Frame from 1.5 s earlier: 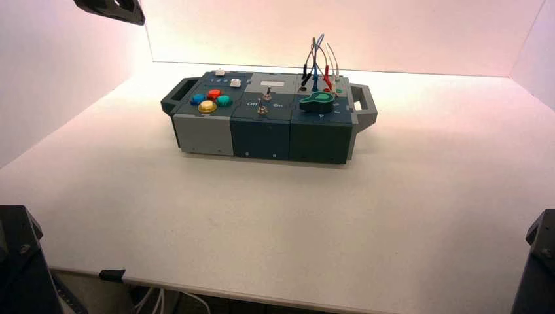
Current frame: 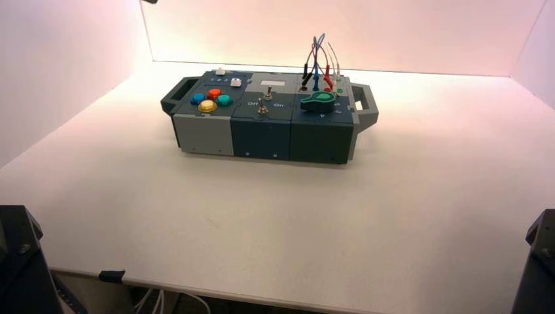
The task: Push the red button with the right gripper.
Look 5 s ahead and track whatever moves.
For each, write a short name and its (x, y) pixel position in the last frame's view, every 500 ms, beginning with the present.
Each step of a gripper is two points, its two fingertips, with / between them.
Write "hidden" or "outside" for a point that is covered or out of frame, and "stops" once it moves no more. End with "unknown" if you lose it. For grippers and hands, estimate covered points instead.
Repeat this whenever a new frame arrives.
robot's left gripper: outside (146, 13)/(146, 13) (140, 21)/(141, 21) (138, 24)/(138, 24) (135, 20)/(135, 20) (132, 13)/(132, 13) (132, 13)/(132, 13) (131, 13)/(131, 13) (121, 15)/(121, 15) stops
robot's right gripper: outside outside (312, 17)/(313, 17) (270, 33)/(270, 33) (242, 53)/(242, 52) (218, 70)/(218, 70) (211, 80)/(212, 80) (211, 81)/(211, 81) (212, 82)/(213, 82) (215, 85)/(215, 85) (216, 85)/(216, 85)

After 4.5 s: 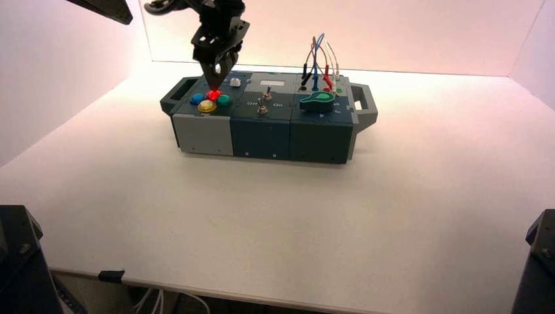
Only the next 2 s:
robot's right gripper: (215, 85)/(215, 85) (216, 85)/(216, 85) (220, 69)/(220, 69) (237, 62)/(237, 61) unknown

